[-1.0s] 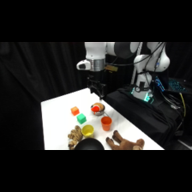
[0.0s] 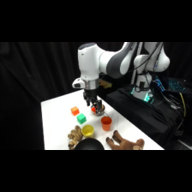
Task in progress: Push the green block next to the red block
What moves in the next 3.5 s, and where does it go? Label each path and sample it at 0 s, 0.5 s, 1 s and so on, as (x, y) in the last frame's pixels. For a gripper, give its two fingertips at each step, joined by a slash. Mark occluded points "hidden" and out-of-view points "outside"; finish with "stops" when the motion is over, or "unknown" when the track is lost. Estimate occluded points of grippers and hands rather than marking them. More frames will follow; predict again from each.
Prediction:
green block: (81, 119) (81, 119) (81, 119) (81, 118) (80, 118) (78, 117) (77, 115) (76, 114)
black robot gripper: (88, 106)/(98, 113) (89, 114)/(98, 121) (89, 120)/(98, 127) (88, 122)/(96, 128) (84, 121)/(91, 126) (81, 117)/(88, 122) (78, 113)/(85, 118) (75, 109)/(82, 114)

